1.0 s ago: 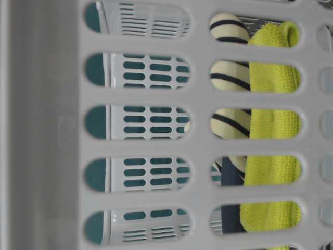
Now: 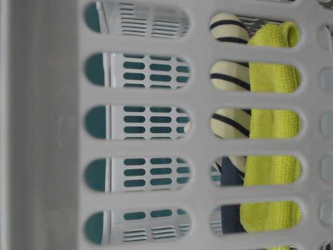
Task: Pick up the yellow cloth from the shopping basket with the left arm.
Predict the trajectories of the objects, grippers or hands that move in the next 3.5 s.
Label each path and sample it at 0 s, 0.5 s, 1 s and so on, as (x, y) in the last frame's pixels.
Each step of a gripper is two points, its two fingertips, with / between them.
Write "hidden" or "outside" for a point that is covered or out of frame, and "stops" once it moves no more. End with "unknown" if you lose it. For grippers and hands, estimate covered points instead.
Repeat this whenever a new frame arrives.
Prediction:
yellow cloth: (274, 136) (274, 136) (278, 136) (242, 133) (182, 128) hidden hidden hidden
black robot gripper: outside (175, 122)/(173, 116) (265, 128)/(262, 123) (260, 128)/(257, 125) (187, 125)/(184, 122) outside outside outside

